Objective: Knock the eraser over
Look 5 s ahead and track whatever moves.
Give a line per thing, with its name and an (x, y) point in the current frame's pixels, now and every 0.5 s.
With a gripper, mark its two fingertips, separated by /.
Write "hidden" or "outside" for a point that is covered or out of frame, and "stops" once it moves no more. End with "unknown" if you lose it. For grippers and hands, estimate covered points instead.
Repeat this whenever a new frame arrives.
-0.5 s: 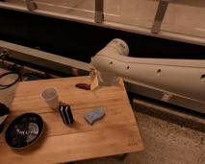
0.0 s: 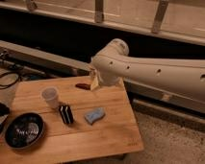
robot's right gripper: (95, 90)/(120, 86) (95, 90)/(120, 86) (95, 90)/(120, 86) (93, 92)/(119, 87) (92, 93)/(118, 88) (91, 95)/(116, 90) (94, 96)/(111, 92) (98, 99)/(106, 96) (100, 100)/(102, 100) (96, 104)/(98, 104) (92, 107)/(94, 107)

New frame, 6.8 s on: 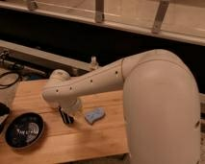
black and white eraser: (66, 115) (66, 115) (66, 115) (66, 115) (66, 115) (66, 115) (66, 115) (66, 115) (66, 115) (64, 114) (61, 114)
robot's right gripper: (80, 115)/(81, 115) (76, 116)/(77, 115) (72, 116)/(73, 115) (80, 116)/(81, 115) (87, 116)/(88, 116) (89, 111)/(90, 111) (80, 105)/(82, 104) (80, 106)/(82, 106) (79, 108)/(80, 108) (77, 111)/(78, 110) (72, 111)/(73, 110)

